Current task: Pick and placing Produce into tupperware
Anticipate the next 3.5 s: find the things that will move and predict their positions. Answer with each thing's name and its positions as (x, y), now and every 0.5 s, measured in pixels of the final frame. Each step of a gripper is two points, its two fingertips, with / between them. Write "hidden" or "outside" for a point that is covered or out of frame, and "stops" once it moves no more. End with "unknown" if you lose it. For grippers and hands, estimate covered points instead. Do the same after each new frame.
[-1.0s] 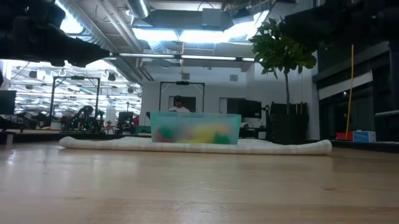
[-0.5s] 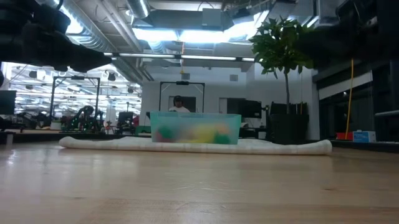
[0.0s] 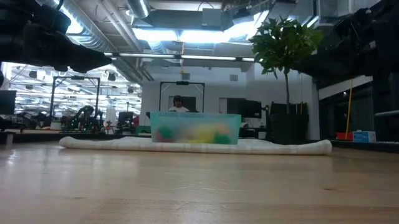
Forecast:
robot's right gripper: (300, 62)/(294, 67) (301, 69)/(294, 73) (315, 49)/(308, 54) (339, 51)/(325, 55) (342, 46)/(327, 50) stops

